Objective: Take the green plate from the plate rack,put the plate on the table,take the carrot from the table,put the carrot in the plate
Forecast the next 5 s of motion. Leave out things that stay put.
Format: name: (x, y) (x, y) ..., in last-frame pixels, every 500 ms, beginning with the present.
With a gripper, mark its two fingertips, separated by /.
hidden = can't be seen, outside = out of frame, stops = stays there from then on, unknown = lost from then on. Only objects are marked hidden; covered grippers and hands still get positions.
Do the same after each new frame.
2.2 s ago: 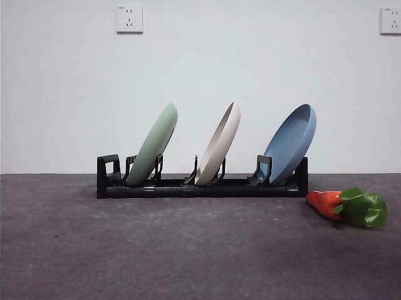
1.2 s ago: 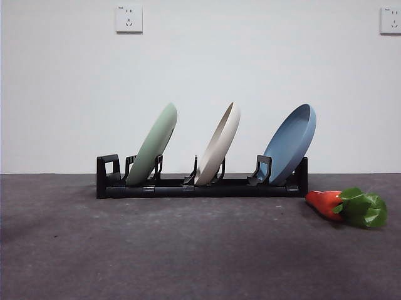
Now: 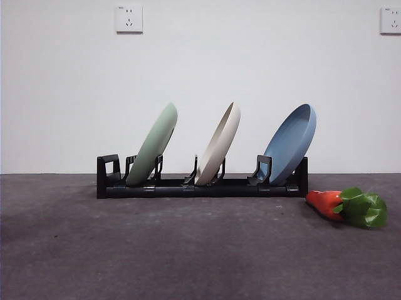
green plate: (152, 144) (152, 144) (152, 144) (152, 144) (152, 143) (151, 122) (155, 61) (184, 116) (196, 201) (198, 212) (198, 212)
left gripper: outside (85, 28)/(103, 0) (129, 82)/(160, 69) (153, 110)/(174, 103) (169, 127)/(172, 123) (168, 102)/(171, 98) (172, 36)/(175, 32) (206, 111)/(209, 105) (215, 220)/(220, 207) (226, 222)/(236, 194) outside
right gripper: outside outside outside outside outside outside outside outside outside (358, 14)/(400, 37) (316, 142)/(370, 158)

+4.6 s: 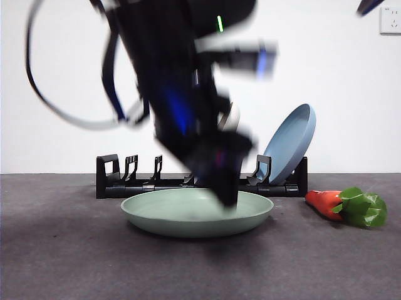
carrot with green leaves: (347, 207) (347, 206) (336, 177) (317, 148) (231, 168) (215, 204) stops
right gripper: (358, 14)/(400, 37) (310, 160)/(366, 175) (306, 157)/(348, 159) (295, 154)/(324, 143) (209, 173)/(239, 161) (186, 209)/(232, 200) (205, 139)/(271, 153) (302, 32)/(349, 68) (377, 9)/(399, 30) (384, 19)/(400, 22) (384, 19)/(400, 22)

